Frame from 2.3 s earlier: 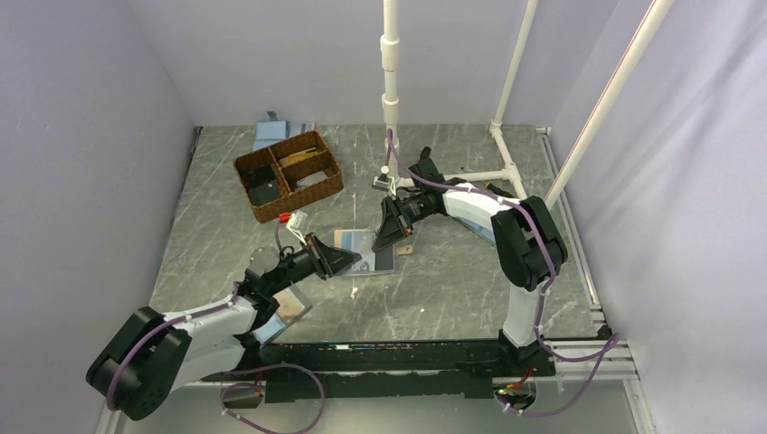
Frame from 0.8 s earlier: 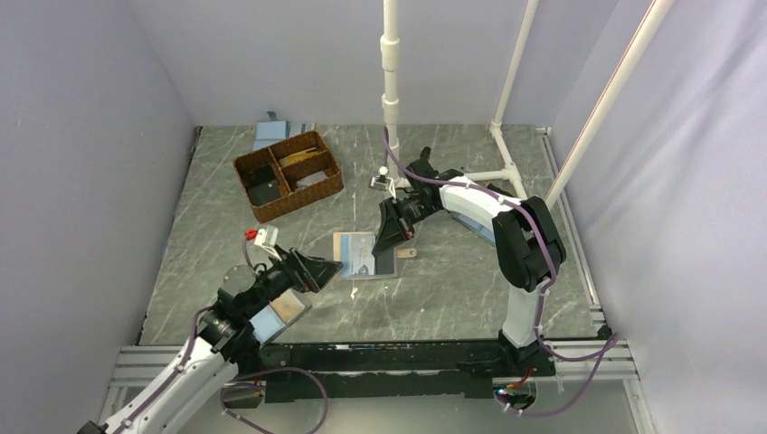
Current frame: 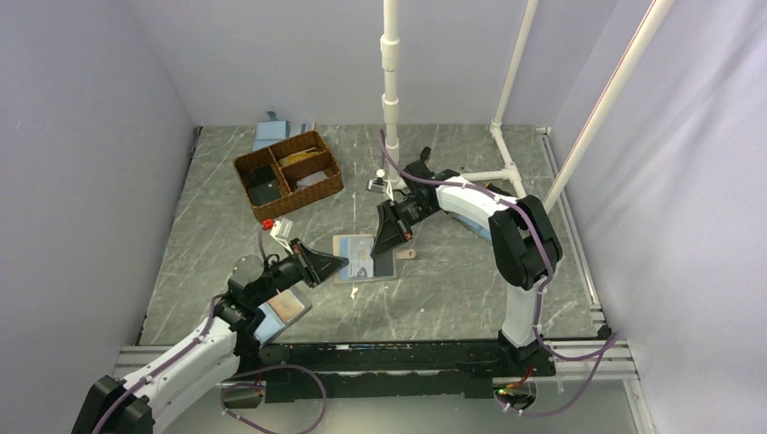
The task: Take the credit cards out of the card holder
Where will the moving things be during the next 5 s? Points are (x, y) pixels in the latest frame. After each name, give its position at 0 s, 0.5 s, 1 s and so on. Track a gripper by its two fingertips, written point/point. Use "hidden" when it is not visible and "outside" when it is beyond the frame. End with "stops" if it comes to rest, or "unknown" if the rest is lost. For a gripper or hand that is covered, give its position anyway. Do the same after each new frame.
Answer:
tan card holder with clear sleeves: (366, 258) (361, 260) (359, 260) (358, 259) (358, 256) (354, 252) (350, 251) (349, 253) (349, 259) (354, 272) (357, 278)
gold credit card: hidden hidden hidden hidden hidden (347, 252) (345, 251) (343, 253) (342, 259) (345, 272) (346, 278)
left gripper: (349, 260)/(348, 263) (345, 263)/(344, 265) (344, 262)/(343, 264) (343, 260)/(342, 263) (343, 258)/(341, 260) (338, 253)/(337, 256) (337, 252)/(335, 255) (335, 255)/(334, 257) (335, 260)/(334, 262) (338, 270)/(337, 273) (337, 264)/(332, 269)

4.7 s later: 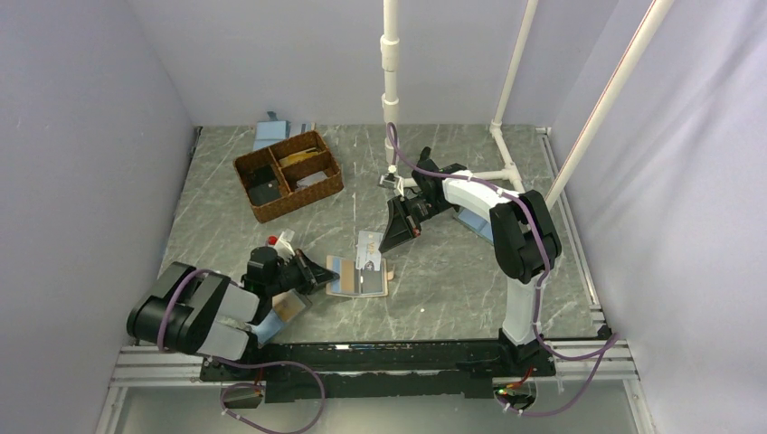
silver credit card: (369, 251) (369, 251) (369, 252) (368, 253) (358, 248) (330, 230) (303, 210) (282, 181) (276, 160) (300, 161) (309, 173)
left gripper: (339, 275)/(338, 278) (334, 254)/(327, 260) (347, 253)/(342, 257) (360, 251)/(357, 255) (358, 244)/(356, 246) (330, 226)/(328, 229) (303, 207)/(301, 209) (282, 178)/(281, 180) (277, 157)/(275, 159) (301, 156)/(298, 158) (303, 155)/(294, 159)
right gripper: (379, 249)/(381, 252) (379, 249)/(381, 252) (378, 251)/(381, 253) (378, 252)/(380, 254) (378, 252)/(381, 255) (380, 248)/(383, 253) (383, 244)/(385, 252) (388, 240)/(390, 251) stops

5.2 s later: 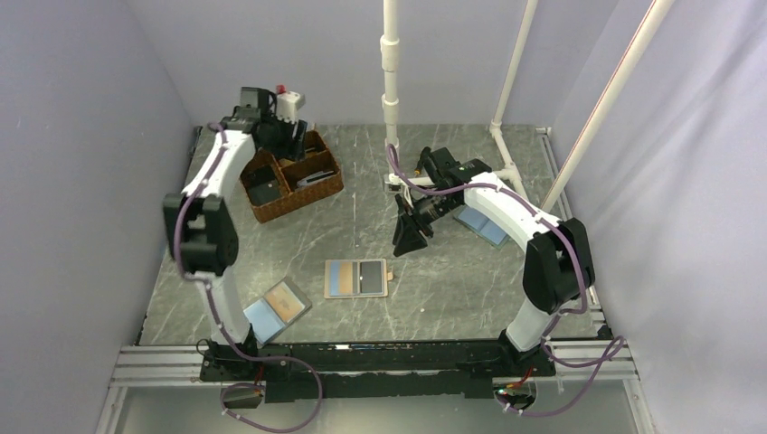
gold credit card: (345, 278) (345, 278) (345, 278) (345, 278) (345, 278) (345, 278) (348, 278) (350, 277) (353, 277) (361, 276) (366, 276)
left gripper: (304, 155)/(292, 159) (310, 180)/(300, 191) (326, 227)/(316, 237) (340, 266)/(330, 276) (343, 269)/(332, 280) (346, 271)/(334, 282) (349, 272)/(337, 282) (353, 273)/(341, 283) (358, 274)/(347, 283) (367, 274)/(359, 282) (370, 271)/(363, 279)
right gripper: (393, 243)/(395, 257) (387, 250)/(390, 261) (375, 264)/(379, 270) (364, 276)/(369, 277) (365, 278)/(371, 280) (366, 279)/(371, 282) (366, 278)/(371, 281) (366, 278)/(371, 280) (367, 276)/(372, 279) (372, 274)/(376, 276) (374, 269)/(378, 270)

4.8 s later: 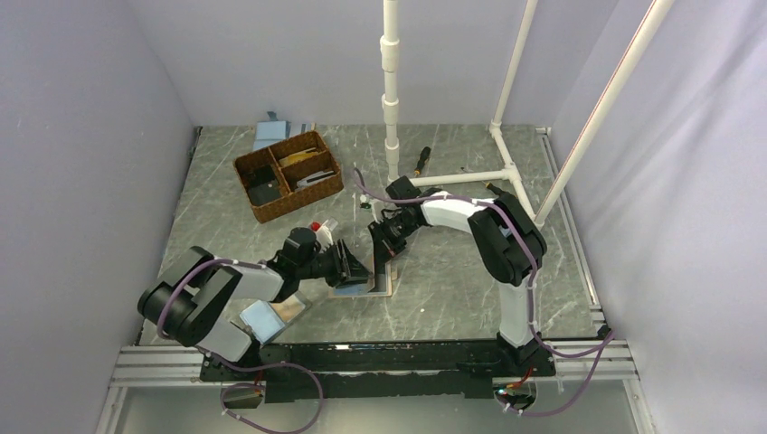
left gripper: (372, 275)/(366, 282) (368, 268)/(359, 275) (366, 271)/(356, 278) (366, 272)/(357, 280) (360, 266)/(347, 279) (364, 261)/(357, 267) (369, 261)/(362, 266) stops
right gripper: (375, 273)/(379, 275) (372, 265)/(376, 266) (371, 265)/(374, 266) (372, 265)/(374, 266) (374, 265)/(378, 266) (374, 265)/(378, 266) (374, 259)/(378, 261) stops

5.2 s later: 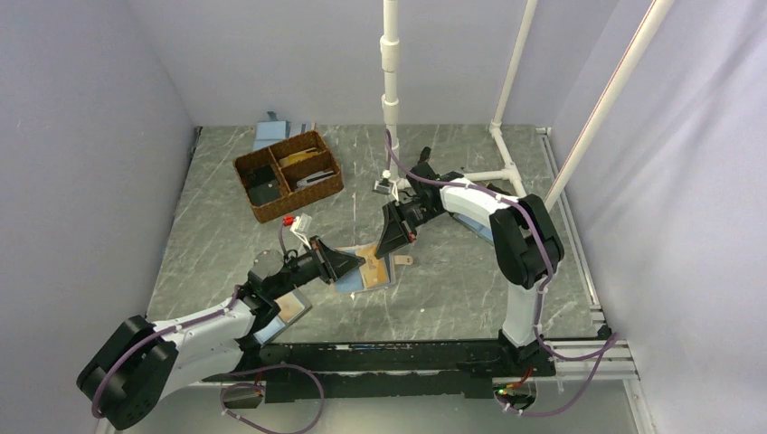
tan card holder with clear sleeves: (364, 267) (360, 269) (356, 271) (354, 272) (352, 276) (351, 281) (350, 287) (350, 288) (350, 288) (351, 286) (356, 284)
gold credit card: (373, 266) (369, 268) (365, 271) (362, 272) (361, 276) (361, 283) (361, 289) (358, 291) (354, 291) (345, 288) (329, 279)
left gripper: (366, 259)/(364, 263) (363, 262)/(361, 265) (359, 264)/(358, 268) (356, 265)/(355, 269) (355, 269)/(354, 272) (356, 275)/(355, 278) (357, 282)/(356, 284) (354, 284)/(353, 286) (351, 285)/(350, 287) (342, 282)/(341, 284) (325, 273)/(324, 276)
right gripper: (374, 255)/(378, 258) (374, 258)/(378, 260) (374, 259)/(378, 261) (374, 259)/(378, 261) (375, 263)/(378, 265) (376, 271)/(379, 273) (377, 280)/(381, 281) stops

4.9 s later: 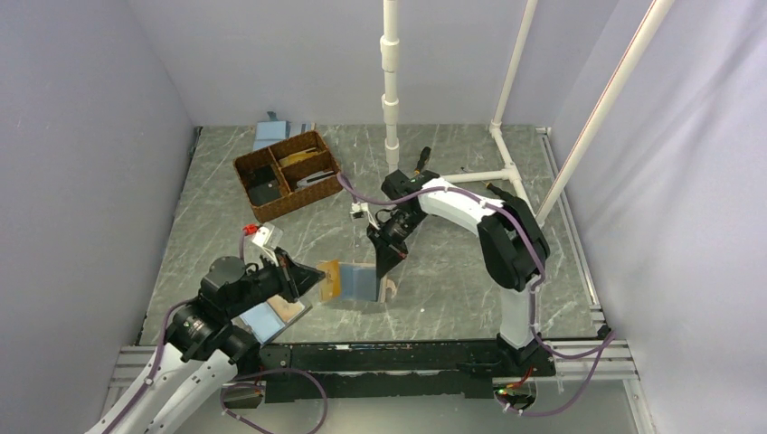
gold credit card: (330, 279) (323, 261) (318, 239) (299, 191) (294, 167) (292, 162) (284, 148) (277, 134) (280, 137) (284, 140) (296, 152)
left gripper: (326, 273)/(325, 276) (320, 255)/(319, 257) (314, 233)/(313, 235) (298, 183)/(297, 186) (295, 160)/(293, 163) (294, 155)/(292, 157) (285, 140)/(283, 143) (277, 126)/(274, 128) (281, 129)/(278, 131) (285, 132)/(282, 134) (293, 137)/(285, 142)
right gripper: (378, 277)/(380, 279) (381, 265)/(385, 267) (386, 250)/(389, 253) (384, 251)/(388, 254) (383, 252)/(387, 256) (385, 254)/(388, 258) (389, 261)/(393, 265) (394, 267)/(398, 271) (396, 257)/(400, 261) (398, 247)/(402, 251) (399, 241)/(403, 245)

